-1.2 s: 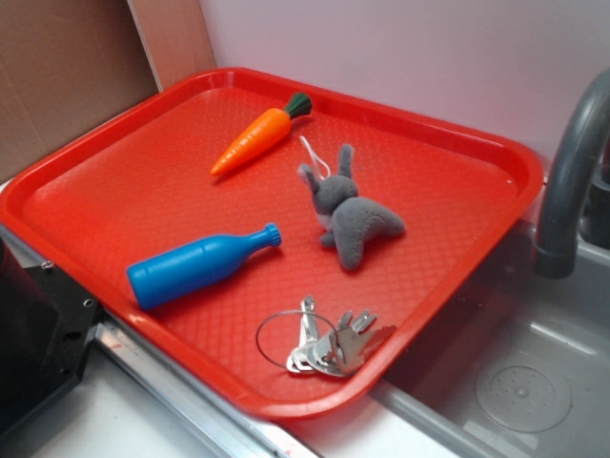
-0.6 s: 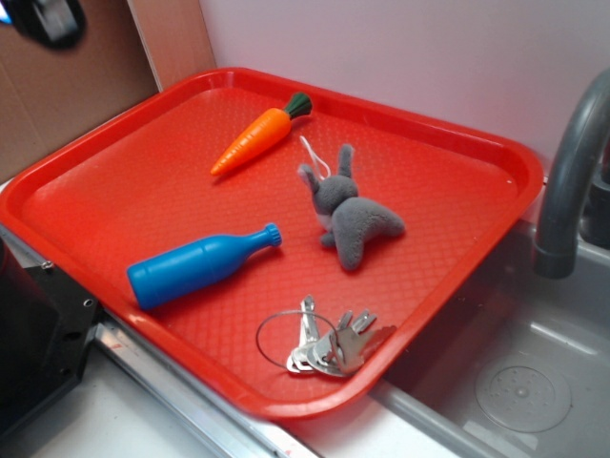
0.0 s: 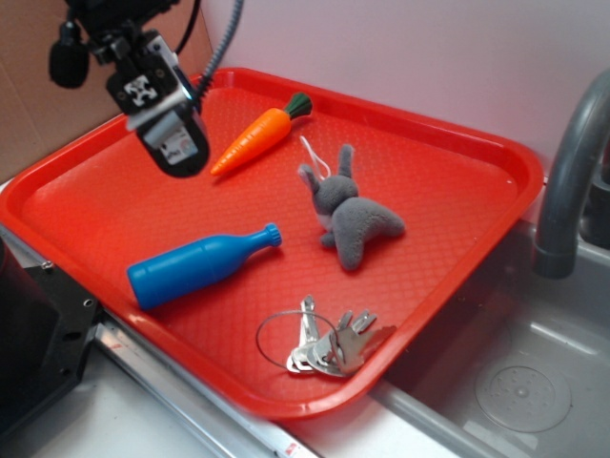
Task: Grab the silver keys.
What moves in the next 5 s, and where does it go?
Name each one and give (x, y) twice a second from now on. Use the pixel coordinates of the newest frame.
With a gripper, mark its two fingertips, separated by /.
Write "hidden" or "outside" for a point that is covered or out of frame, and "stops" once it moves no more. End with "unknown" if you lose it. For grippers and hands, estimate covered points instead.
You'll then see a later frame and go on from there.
robot's right gripper: (207, 126)/(213, 158) (211, 128)/(217, 159) (303, 260)/(299, 300) (352, 286)/(345, 339) (335, 280)/(345, 365) (266, 232)/(280, 316) (269, 244)/(275, 326) (271, 244)/(278, 326) (288, 279)/(297, 352) (309, 314)/(316, 368) (318, 330)/(320, 352)

